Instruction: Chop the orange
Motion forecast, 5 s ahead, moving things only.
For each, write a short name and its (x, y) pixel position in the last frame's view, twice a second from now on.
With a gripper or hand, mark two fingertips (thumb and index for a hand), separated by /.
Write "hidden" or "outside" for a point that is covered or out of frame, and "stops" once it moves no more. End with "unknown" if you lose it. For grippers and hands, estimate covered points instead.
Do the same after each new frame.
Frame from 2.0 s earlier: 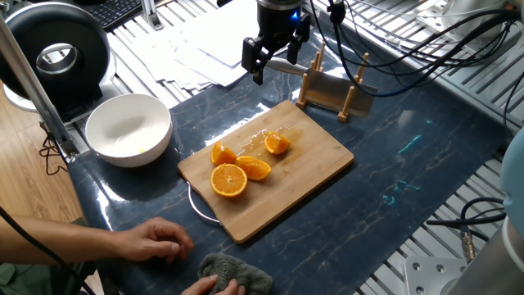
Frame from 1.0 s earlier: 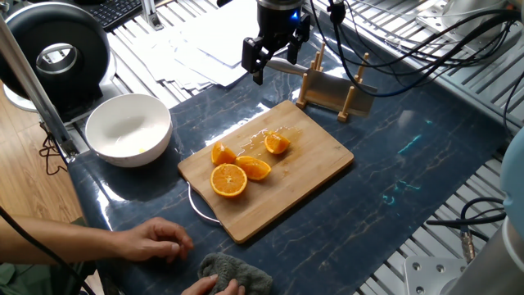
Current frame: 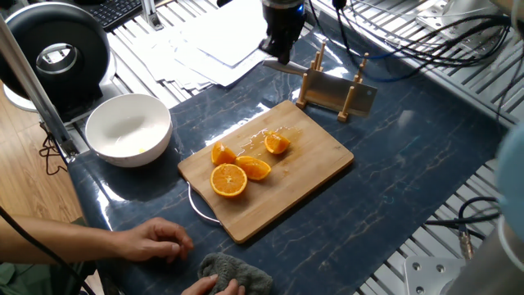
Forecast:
steel cleaver: (329, 88) (329, 88) (329, 88) (329, 88) (329, 88) (329, 88) (329, 88) (329, 87) (330, 76) (327, 61) (293, 55)
gripper: (284, 62)/(285, 62) (301, 41)/(306, 33) (317, 42)/(321, 34) (328, 59)/(330, 52) (327, 69)/(328, 62) (323, 77)/(325, 70) (320, 83)/(322, 77) (319, 83)/(319, 81) (320, 79)/(320, 79) (321, 50)/(321, 50) (292, 41)/(292, 41)

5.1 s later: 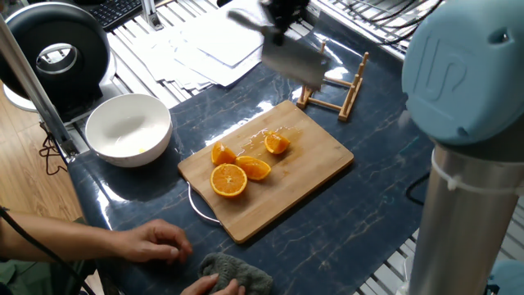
steel cleaver: (287, 54) (261, 64) (262, 68) (275, 65) (277, 68) (283, 71) (292, 66) (292, 72) (293, 93) (287, 110) (281, 116)
hand on the left: (177, 252)/(191, 251) (177, 253)/(191, 252) (179, 253)/(192, 252) (180, 252)/(194, 252) (180, 252)/(194, 252) (180, 252)/(194, 252) (180, 252)/(194, 252) (180, 252)/(194, 252) (180, 252)/(194, 252) (180, 252)/(194, 252) (160, 225)/(184, 216)
gripper: (276, 44)/(276, 44) (250, 54)/(251, 53) (255, 62)/(255, 62) (266, 56)/(266, 56) (267, 57)/(267, 57) (274, 61)/(275, 61) (283, 57)/(283, 57) (283, 62)/(284, 62) (284, 83)/(285, 83) (278, 99)/(278, 99) (272, 105)/(272, 105)

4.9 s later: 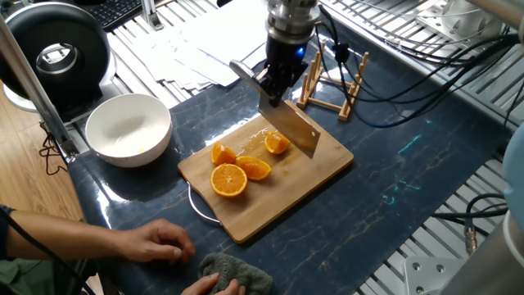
steel cleaver: (282, 116) (279, 118) (279, 119) (281, 121) (287, 124) (287, 127) (286, 128) (284, 129) stops
hand on the left: (180, 252)/(194, 252) (121, 178)/(164, 151) (124, 198)/(166, 168) (127, 205)/(168, 175) (130, 202)/(172, 175) (144, 219)/(183, 203) (157, 220)/(190, 218) stops
gripper: (274, 103)/(274, 103) (270, 107)/(271, 106) (269, 108)/(269, 108) (272, 109)/(272, 109) (278, 112)/(278, 112) (279, 116)/(279, 116) (278, 117)/(278, 117) (276, 117)/(276, 117) (274, 119)/(275, 119) (272, 121)/(272, 121) (269, 122)/(269, 122)

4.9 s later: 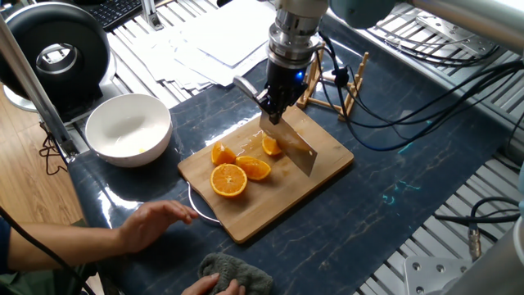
steel cleaver: (282, 132) (282, 134) (282, 134) (278, 131) (272, 120) (268, 113) (264, 106) (264, 106) (266, 106) (268, 109) (272, 112)
orange wedge: (274, 143) (274, 144) (274, 144) (271, 142) (270, 134) (268, 127) (264, 120) (264, 120) (264, 120) (266, 121) (268, 124)
gripper: (269, 122)/(270, 121) (267, 122)/(267, 122) (265, 121)/(265, 121) (263, 114)/(264, 114) (262, 106)/(263, 106) (257, 98)/(257, 98) (257, 95)/(257, 95) (262, 100)/(263, 100) (264, 104)/(264, 104) (263, 104)/(264, 104) (272, 108)/(272, 108)

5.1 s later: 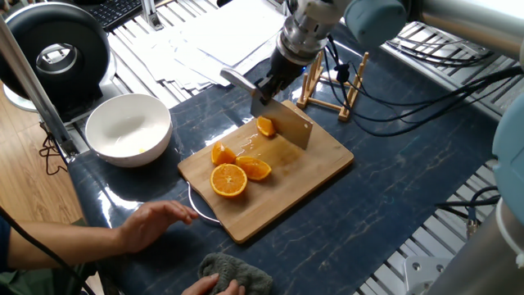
steel cleaver: (273, 113) (289, 115) (301, 104) (312, 79) (319, 52) (326, 46) (330, 55) (328, 60) (327, 66) (323, 70) (321, 74)
hand on the left: (159, 220)/(192, 221) (159, 220)/(191, 222) (157, 225)/(190, 227) (148, 236)/(182, 239) (130, 231)/(154, 242) (134, 215)/(153, 227) (134, 216)/(154, 229) (131, 219)/(151, 230) (129, 220)/(149, 233) stops
gripper: (271, 107)/(272, 107) (276, 106)/(277, 106) (286, 99)/(286, 98) (295, 72)/(296, 71) (304, 45)/(304, 44) (312, 41)/(313, 40) (315, 50)/(315, 50) (314, 56)/(314, 55) (312, 62)/(313, 61) (308, 66)/(308, 66) (307, 70)/(307, 70)

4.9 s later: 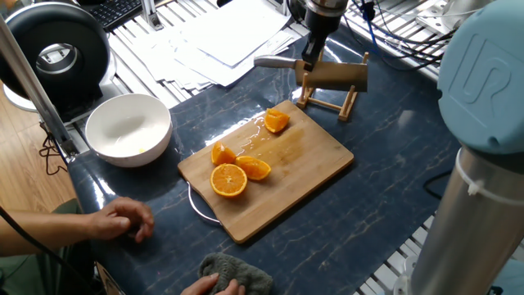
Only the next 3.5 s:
steel cleaver: (321, 73) (322, 79) (321, 79) (320, 79) (322, 81) (324, 84) (327, 87) (327, 86)
gripper: (307, 69)/(307, 69) (308, 75)/(308, 74) (307, 76)/(308, 73) (305, 76)/(308, 71) (309, 77)/(312, 72) (309, 81)/(313, 75) (309, 84)/(312, 77) (314, 78)/(318, 70)

